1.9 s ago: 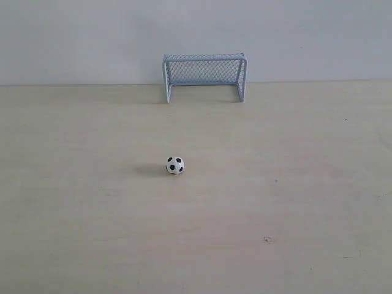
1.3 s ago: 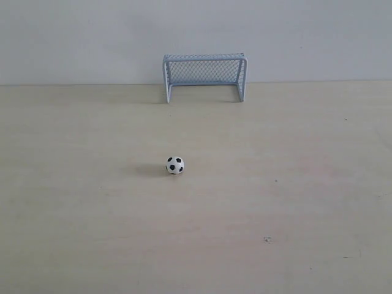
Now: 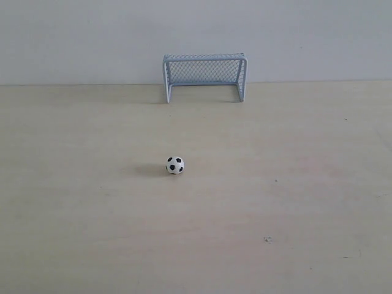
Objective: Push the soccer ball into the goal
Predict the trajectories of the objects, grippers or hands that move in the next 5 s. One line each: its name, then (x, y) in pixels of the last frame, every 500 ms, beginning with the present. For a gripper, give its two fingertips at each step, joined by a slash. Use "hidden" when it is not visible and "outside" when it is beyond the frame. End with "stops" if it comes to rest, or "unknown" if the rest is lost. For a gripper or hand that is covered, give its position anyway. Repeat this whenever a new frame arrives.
robot's right gripper: outside outside outside outside outside outside outside outside outside outside (373, 77)/(373, 77)

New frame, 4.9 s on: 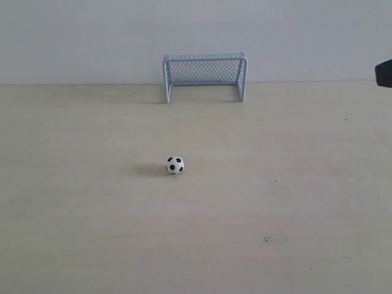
robot's right gripper: (384, 73)/(384, 73) (320, 100)/(320, 100) (256, 111)/(256, 111) (223, 141)/(223, 141) (195, 150)/(195, 150) (184, 156)/(184, 156) (168, 158)/(168, 158) (167, 163)/(167, 163) (171, 177)/(171, 177) (170, 176)/(170, 176) (164, 172)/(164, 172)

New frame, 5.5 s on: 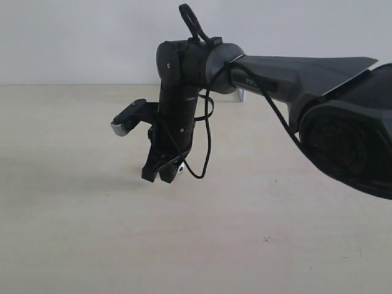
small black and white soccer ball: (175, 165) hidden (175, 165) (176, 165) (187, 146) (204, 115) (221, 84) hidden (176, 89) (176, 94) (179, 98)
robot's right gripper: (166, 180)/(166, 180) (170, 179)/(170, 179) (173, 177)/(173, 177) (165, 180)/(165, 180) (161, 182)/(161, 182) (180, 159)/(180, 159) (177, 133)/(177, 133) (202, 144)/(202, 144) (220, 124)/(220, 124) (259, 121)/(259, 121) (297, 97)/(297, 97)

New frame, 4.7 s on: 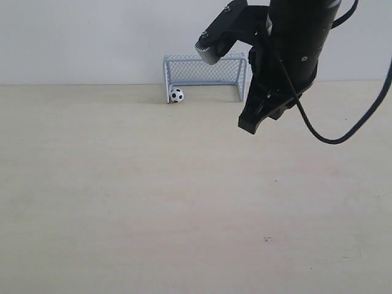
small black and white soccer ball: (176, 96) (181, 99) (186, 102) (191, 104) (196, 105) stops
robot's right gripper: (272, 114)/(272, 114) (327, 87)/(327, 87) (376, 78)/(376, 78) (391, 96)/(391, 96) outside outside outside outside outside outside outside

